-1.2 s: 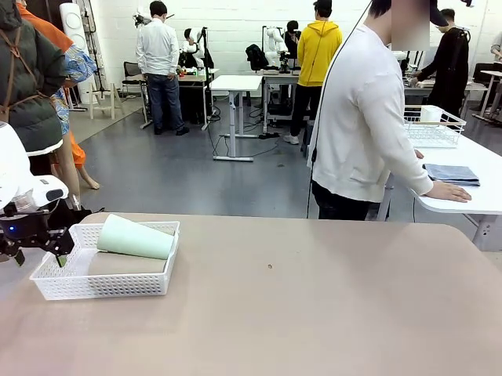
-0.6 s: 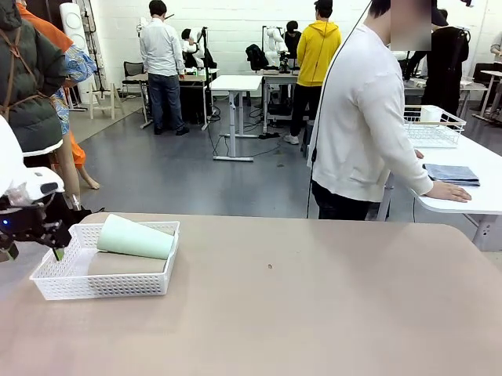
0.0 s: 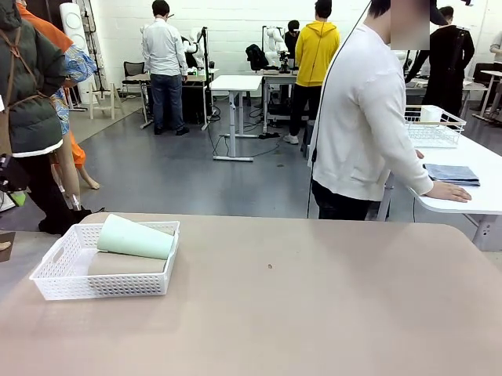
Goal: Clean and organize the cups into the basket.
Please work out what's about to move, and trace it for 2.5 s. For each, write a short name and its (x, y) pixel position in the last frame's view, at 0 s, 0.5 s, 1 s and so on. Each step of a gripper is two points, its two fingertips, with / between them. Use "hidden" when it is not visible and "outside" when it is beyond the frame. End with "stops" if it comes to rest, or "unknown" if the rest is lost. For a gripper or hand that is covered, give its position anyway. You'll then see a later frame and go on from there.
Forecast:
robot's left gripper: (18, 202)/outside (18, 203)/outside (15, 202)/outside outside outside outside

